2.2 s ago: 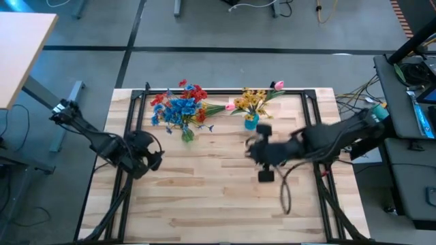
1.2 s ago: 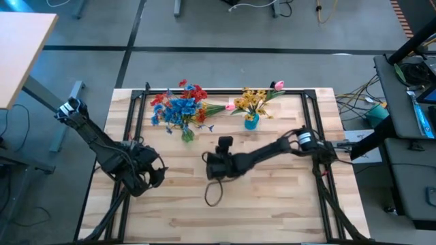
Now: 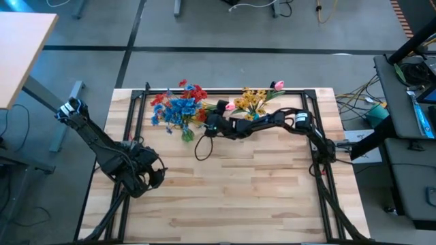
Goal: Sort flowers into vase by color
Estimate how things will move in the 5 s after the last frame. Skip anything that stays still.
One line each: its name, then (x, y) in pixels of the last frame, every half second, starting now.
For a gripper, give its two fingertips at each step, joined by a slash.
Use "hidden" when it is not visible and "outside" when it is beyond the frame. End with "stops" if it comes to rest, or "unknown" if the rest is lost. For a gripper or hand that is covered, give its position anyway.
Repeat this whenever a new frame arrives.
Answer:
yellow flower bunch: (210, 110) (210, 110) (209, 112) (207, 115) (206, 119) (204, 121) (203, 123) (206, 128) (214, 136) (220, 142) (220, 142)
robot's right gripper: (209, 111)/(210, 110) (209, 106)/(210, 105) (211, 108)/(212, 107) (211, 112)/(211, 111) (209, 110)/(209, 109) (216, 117)/(217, 116) (212, 127)/(213, 126) (216, 135)/(217, 134) (228, 147)/(228, 146) (230, 153)/(230, 152) (228, 158)/(229, 157)

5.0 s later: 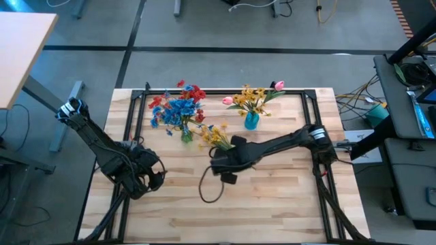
yellow flower bunch: (220, 142) (220, 142) (220, 142) (220, 142) (219, 145) (219, 151) (226, 152) (243, 160) (249, 170) (243, 170) (242, 170)
robot's left gripper: (160, 158)/(167, 171) (161, 160)/(168, 172) (161, 160)/(169, 173) (161, 161)/(169, 173) (161, 161)/(169, 173) (162, 161)/(169, 173) (176, 169)/(180, 185) (208, 160)/(207, 181) (224, 161)/(225, 181) (244, 162)/(246, 180) (242, 164)/(243, 170)
robot's right gripper: (228, 158)/(229, 157) (239, 161)/(240, 159) (228, 168)/(231, 161) (224, 157)/(231, 146) (228, 156)/(230, 153) (230, 158)/(231, 158) (230, 160)/(230, 160) (239, 164)/(239, 164) (242, 168)/(242, 167) (235, 171)/(235, 170) (235, 169)/(235, 169)

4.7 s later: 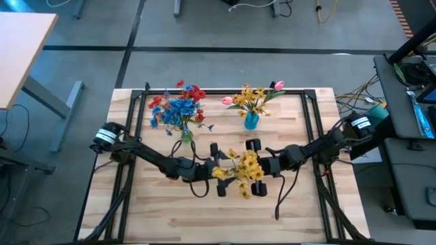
yellow flower bunch: (243, 170) (242, 169) (245, 156) (245, 156) (245, 155) (262, 129) (274, 108) (275, 109) (271, 108) (267, 107) (263, 105)
robot's left gripper: (241, 158)/(244, 174) (242, 167)/(242, 168) (236, 166)/(236, 166) (235, 163)/(235, 163) (234, 163)/(234, 164) (225, 165)/(227, 176) (211, 162)/(213, 173) (191, 161)/(190, 174) (185, 148)/(187, 159) stops
robot's right gripper: (235, 170)/(235, 169) (234, 169)/(234, 168) (230, 165)/(230, 154) (224, 164)/(224, 153) (225, 158)/(225, 158) (243, 129)/(243, 129) (261, 107)/(261, 107) (263, 103)/(263, 103) (258, 106)/(258, 106) (258, 105)/(258, 105) (254, 103)/(254, 103)

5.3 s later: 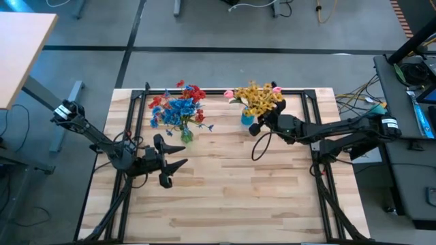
robot's left gripper: (186, 148)/(188, 159) (186, 149)/(188, 159) (186, 149)/(188, 160) (186, 149)/(188, 160) (212, 169)/(214, 180) (229, 169)/(235, 174) (244, 162)/(250, 166) (244, 151)/(251, 155) (234, 147)/(246, 150) (234, 143)/(250, 148) (240, 131)/(254, 139)

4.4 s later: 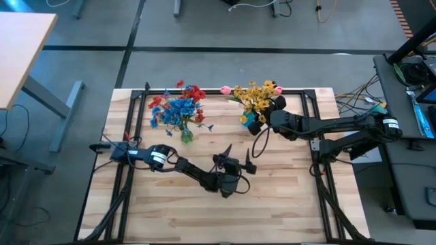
robot's left gripper: (232, 144)/(248, 148) (241, 132)/(255, 140) (241, 122)/(253, 130) (238, 117)/(251, 125) (242, 118)/(255, 127) (243, 115)/(255, 123) (247, 112)/(260, 120) stops

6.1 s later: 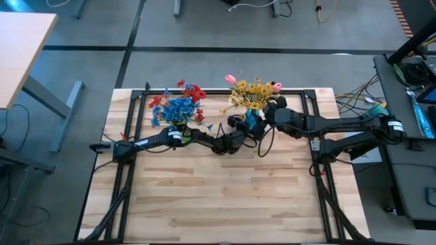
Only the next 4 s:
yellow flower bunch: (251, 101) (252, 103) (254, 105) (255, 107) stops
robot's left gripper: (247, 114)/(257, 119) (247, 114)/(257, 119) (247, 114)/(257, 119) (247, 114)/(257, 120) (246, 114)/(258, 120) (246, 115)/(258, 122) (248, 116)/(261, 123) (248, 116)/(261, 124) (247, 129)/(261, 137)
robot's right gripper: (251, 112)/(257, 105) (254, 102)/(255, 102) (256, 105)/(256, 105) (257, 106)/(258, 106) (258, 106)/(258, 105) (255, 112)/(261, 105) (260, 114)/(268, 106) (262, 118)/(270, 109) (266, 123)/(273, 114)

